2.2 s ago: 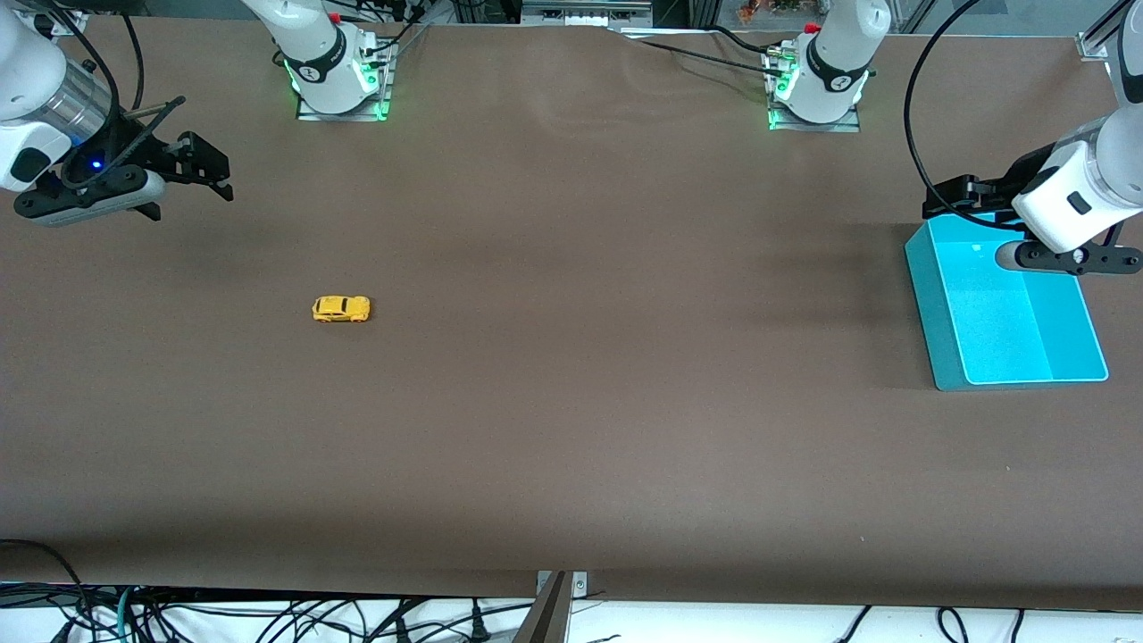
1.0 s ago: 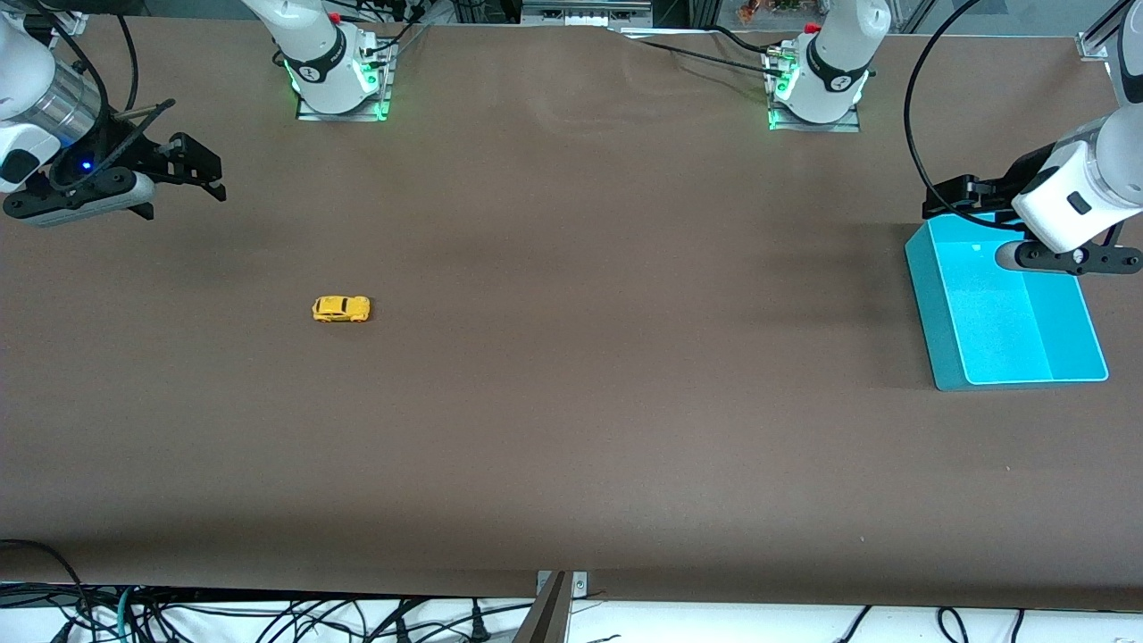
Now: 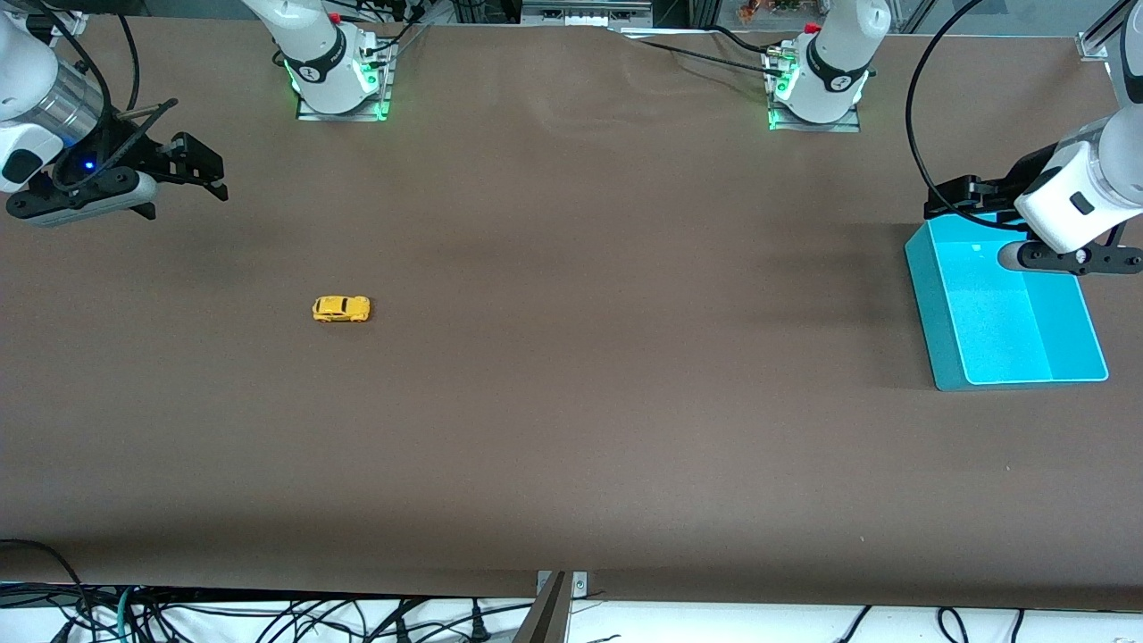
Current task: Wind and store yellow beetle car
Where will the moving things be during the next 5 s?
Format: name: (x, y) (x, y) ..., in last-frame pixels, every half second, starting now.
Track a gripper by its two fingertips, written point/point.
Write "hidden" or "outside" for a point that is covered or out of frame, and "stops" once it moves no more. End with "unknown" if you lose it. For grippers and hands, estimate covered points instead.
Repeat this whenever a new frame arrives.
robot's right gripper: (156, 213)/(222, 196) (156, 213)/(222, 195) (156, 213)/(222, 196) (156, 213)/(222, 196) (156, 213)/(222, 195) (157, 213)/(223, 196) (158, 215)/(223, 197) (161, 224)/(226, 207) (201, 254)/(259, 233) (280, 298)/(316, 258) (320, 314)/(337, 271)

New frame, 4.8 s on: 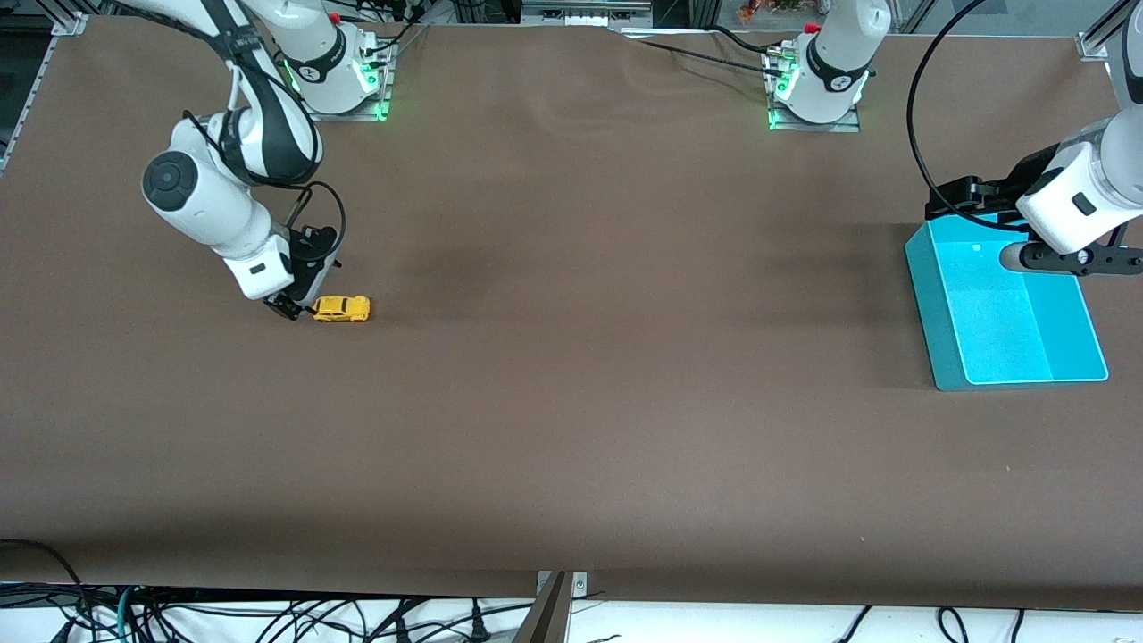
yellow beetle toy car: (341, 309) (341, 309) (343, 307) (355, 304) (370, 303) (382, 302) (337, 304) (291, 305) (274, 305) (300, 304) (475, 312)
robot's right gripper: (310, 310)/(332, 267) (329, 318)/(342, 276) (337, 315)/(342, 292) (363, 315)/(366, 295) (389, 309)/(391, 289) (377, 312)/(380, 292) (333, 314)/(334, 294) (274, 316)/(277, 296) (261, 315)/(264, 295) (266, 320)/(270, 281) (259, 337)/(263, 291)

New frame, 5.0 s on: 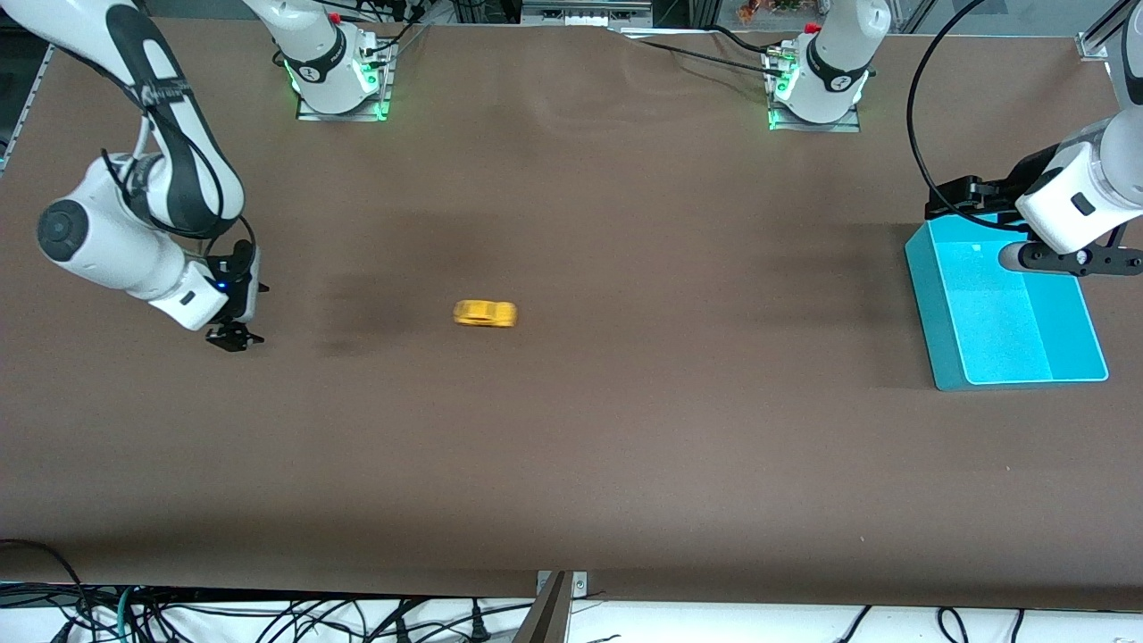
yellow beetle toy car: (486, 313) (749, 329) (891, 332) stops
robot's left gripper: (929, 211)/(995, 217) (929, 210)/(994, 223) (921, 215)/(980, 242) (929, 218)/(973, 261) (931, 246)/(952, 302) (911, 272)/(921, 325) (913, 297)/(907, 345) (911, 302)/(904, 348) (903, 306)/(895, 349) (898, 307)/(892, 349) (894, 315)/(889, 344)
robot's right gripper: (257, 338)/(261, 291) (207, 311)/(234, 260) (168, 265)/(225, 230) (151, 227)/(216, 209) (144, 216)/(210, 202) stops

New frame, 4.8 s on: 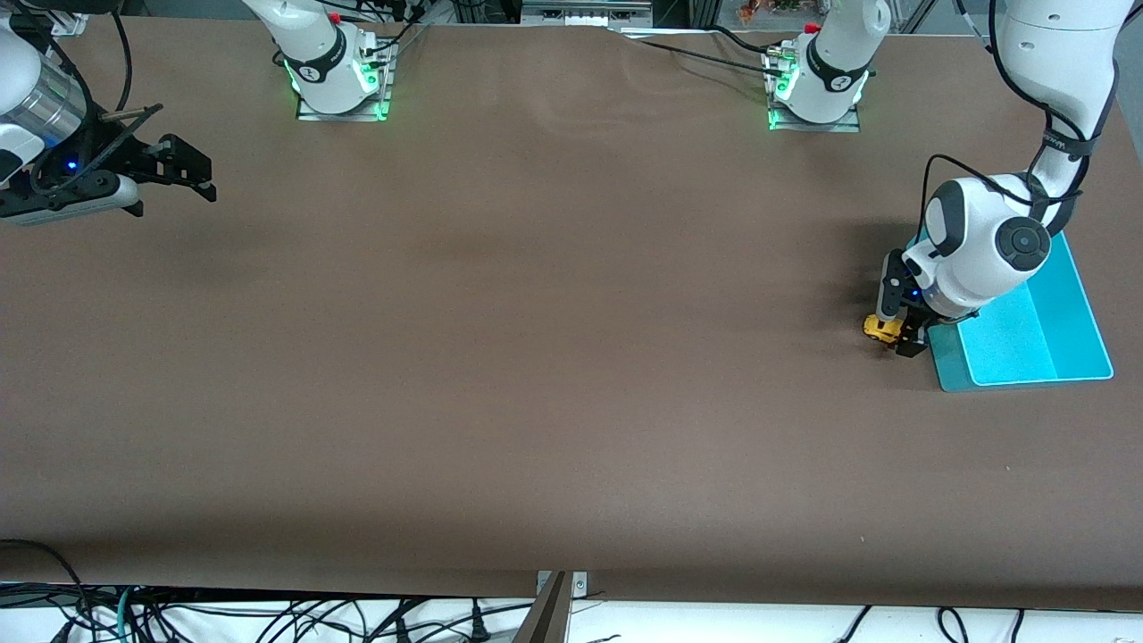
yellow beetle toy car: (893, 332) (895, 329) (918, 316) (941, 302) (989, 290) (1042, 282) (1019, 300) (1011, 304) stops
robot's left gripper: (896, 308)/(890, 348) (892, 321)/(889, 341) (885, 313)/(882, 334) (929, 296)/(926, 320) (1026, 266)/(1028, 290) (1040, 275)/(1044, 298) (1017, 292)/(1021, 313) (1002, 299)/(1006, 320) (1012, 292)/(1023, 336) (1040, 288)/(1061, 337) (981, 298)/(1028, 343)

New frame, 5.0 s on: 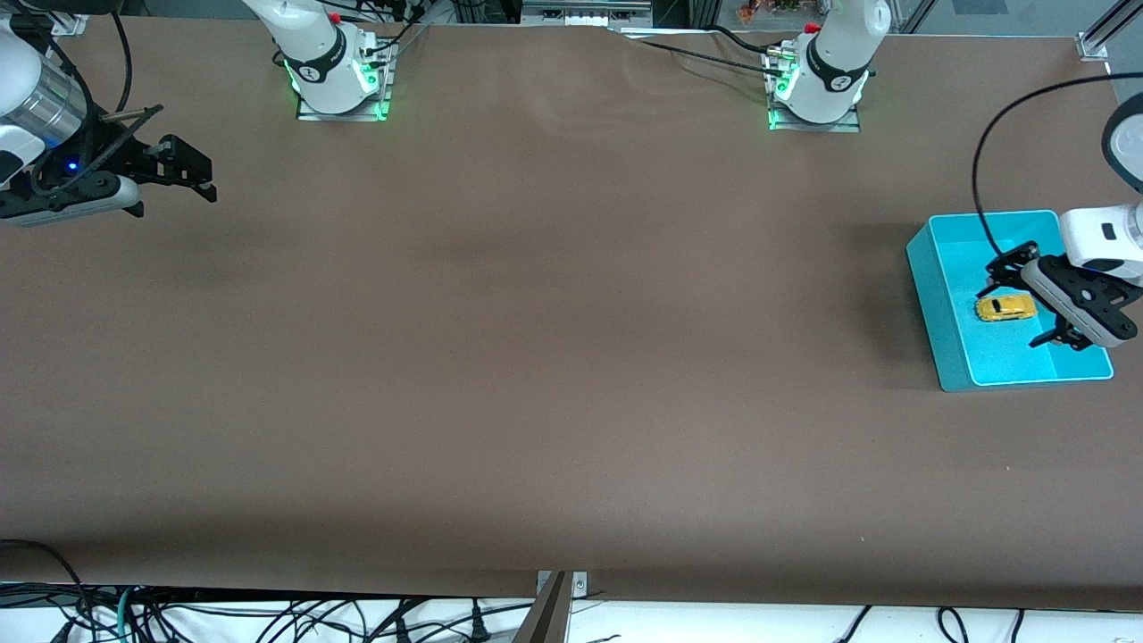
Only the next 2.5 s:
robot's left gripper: (977, 296)/(1025, 341) (929, 273)/(988, 301) (938, 215)/(1000, 224) (932, 206)/(997, 213) (921, 217)/(985, 224) (923, 226)/(987, 232)

